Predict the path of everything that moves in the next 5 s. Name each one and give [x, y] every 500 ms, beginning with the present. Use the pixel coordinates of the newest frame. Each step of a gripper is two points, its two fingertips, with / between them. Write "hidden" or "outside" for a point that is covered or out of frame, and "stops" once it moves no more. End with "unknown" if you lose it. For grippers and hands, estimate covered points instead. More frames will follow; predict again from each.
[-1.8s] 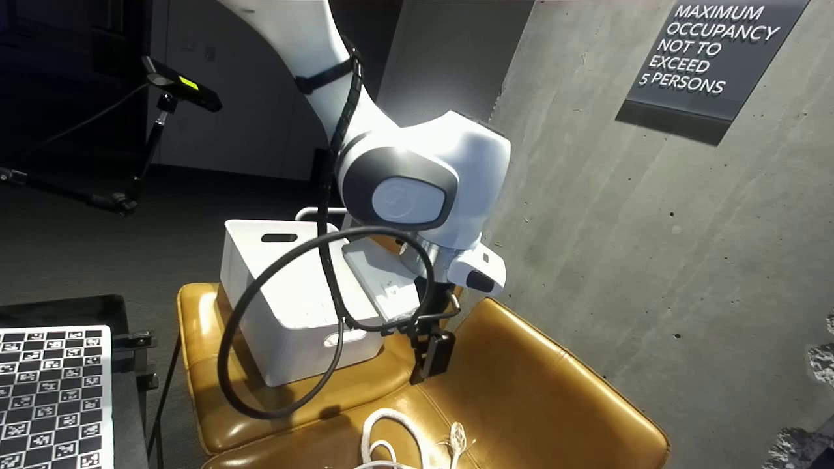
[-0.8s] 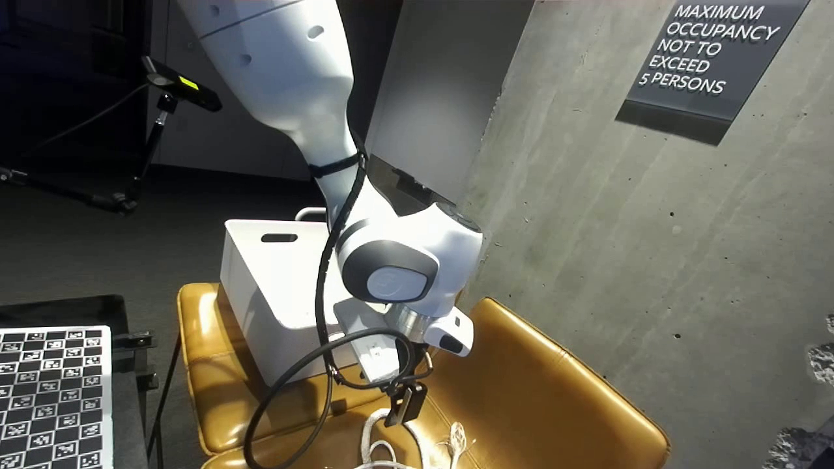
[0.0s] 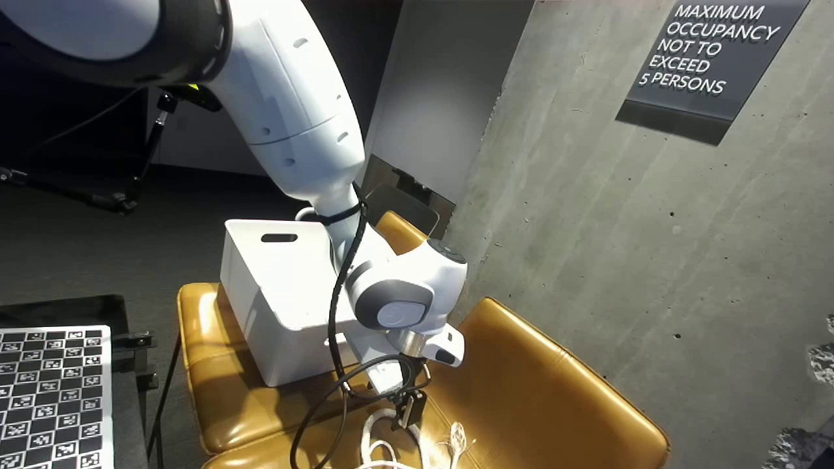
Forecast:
thick white rope: [407, 440] [407, 440] [408, 446] [410, 454] [405, 437] [371, 352] [352, 262] [327, 227] [313, 245] [330, 245] [341, 244]
gripper: [395, 427]/[372, 390] [384, 431]/[370, 408] [380, 422]/[373, 411] outside/[391, 468] [405, 408]/[402, 402] [391, 279]/[388, 275] [374, 174]/[371, 171] [348, 155]/[345, 152] [332, 177]/[330, 175] [347, 182]/[344, 180] [356, 177]/[353, 176]

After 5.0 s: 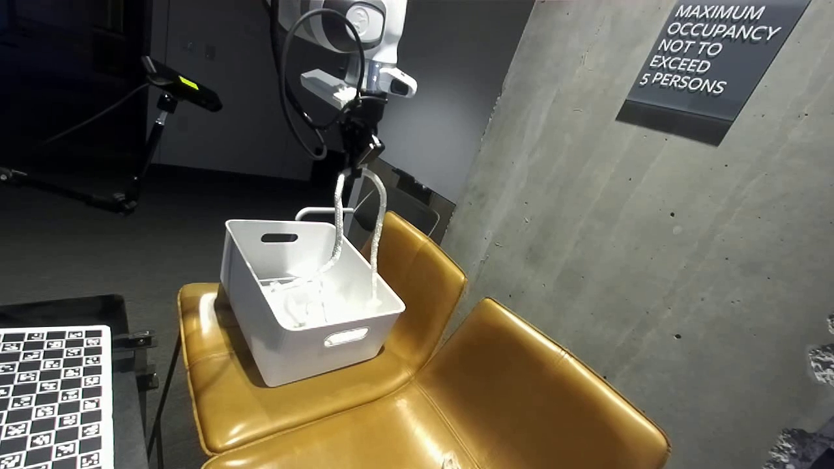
thick white rope: [341, 244] [342, 263] [330, 275] [320, 290] [311, 304] [308, 310] stops
gripper: [356, 177]/[353, 176] [350, 201]/[347, 199] [338, 221]/[336, 219] [330, 234]/[322, 226] [344, 238]/[325, 220] [378, 255]/[358, 227] [389, 294]/[370, 259] [372, 327]/[356, 287] [368, 359]/[353, 317] [371, 416]/[356, 367] outside/[365, 423]

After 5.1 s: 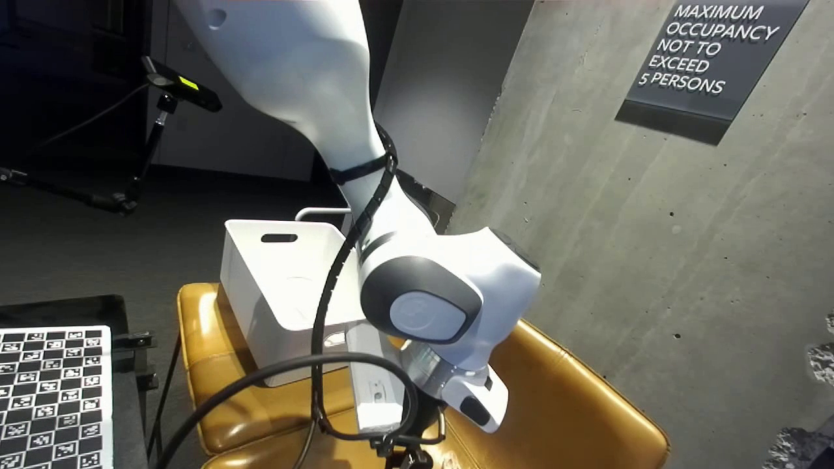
thin white cord: [440, 464] hidden hidden hidden hidden hidden hidden hidden [405, 426] [360, 349] [317, 270]
gripper: outside/[365, 431] outside outside outside outside outside outside outside [407, 385]/[406, 384] [348, 287]/[348, 286] [308, 200]/[308, 200]

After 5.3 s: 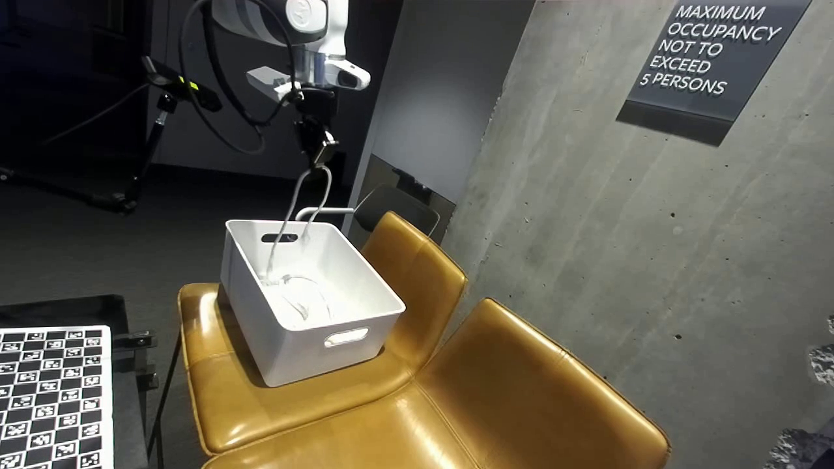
thin white cord: [297, 227] [335, 274] [313, 313] stops
gripper: [315, 177]/[315, 177] [346, 220]/[345, 219] [349, 245]/[337, 235] [398, 318]/[371, 289] outside/[381, 419] outside outside outside/[369, 460] outside outside outside

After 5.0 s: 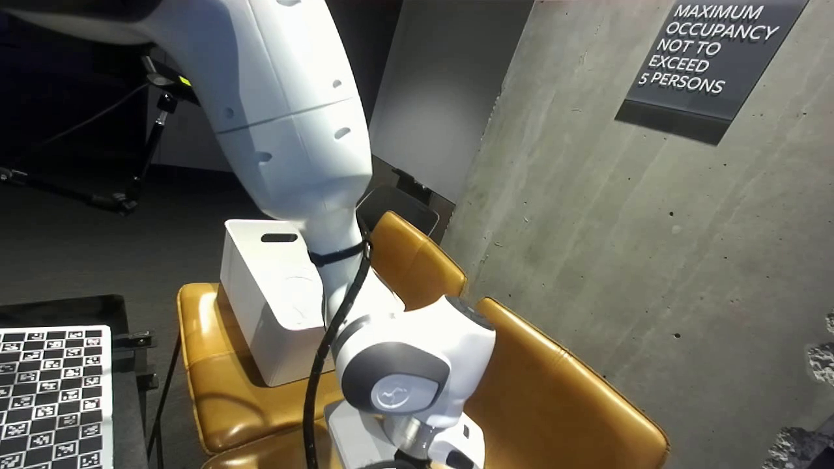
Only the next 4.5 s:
short frayed white string: hidden [386, 417] [367, 321] [332, 253] [311, 260] [306, 265] [300, 275] [294, 314] stops
gripper: outside [383, 379]/[383, 378] [367, 245]/[366, 244] [315, 185]/[314, 184] [301, 221]/[300, 220] [289, 241]/[288, 240] [304, 229]/[300, 225] [320, 235]/[304, 217] [324, 248]/[308, 219] [323, 247]/[307, 219]

